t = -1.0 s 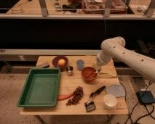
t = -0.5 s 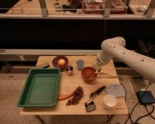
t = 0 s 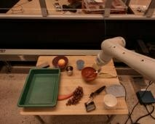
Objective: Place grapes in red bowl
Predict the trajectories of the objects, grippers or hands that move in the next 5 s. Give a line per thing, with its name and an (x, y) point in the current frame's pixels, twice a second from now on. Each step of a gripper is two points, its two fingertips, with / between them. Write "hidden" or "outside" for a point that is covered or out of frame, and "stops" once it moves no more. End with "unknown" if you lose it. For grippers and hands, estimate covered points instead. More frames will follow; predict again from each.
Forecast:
robot's right gripper: (99, 67)/(93, 70) (99, 67)/(93, 70) (99, 67)/(93, 70) (99, 67)/(93, 70) (95, 72)/(90, 76) (89, 86)/(88, 89) (87, 86)/(83, 94) (87, 86)/(83, 94) (82, 88)/(76, 95) (81, 87)/(73, 94) (84, 81)/(71, 92)

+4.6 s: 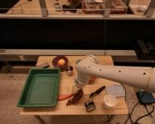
bunch of dark red grapes: (76, 96) (76, 96) (76, 96) (76, 97) (74, 97) (71, 94) (72, 82) (77, 68) (84, 63) (84, 65) (84, 67)
robot's right gripper: (82, 86)/(73, 93) (84, 82)/(71, 92) (84, 85)/(72, 94) (83, 89)/(73, 95) (76, 92)/(75, 93) (74, 88)/(73, 89) (74, 77)/(73, 77) (79, 62)/(78, 63) (85, 58)/(84, 59) (86, 59)/(84, 60) (91, 60)/(82, 65)

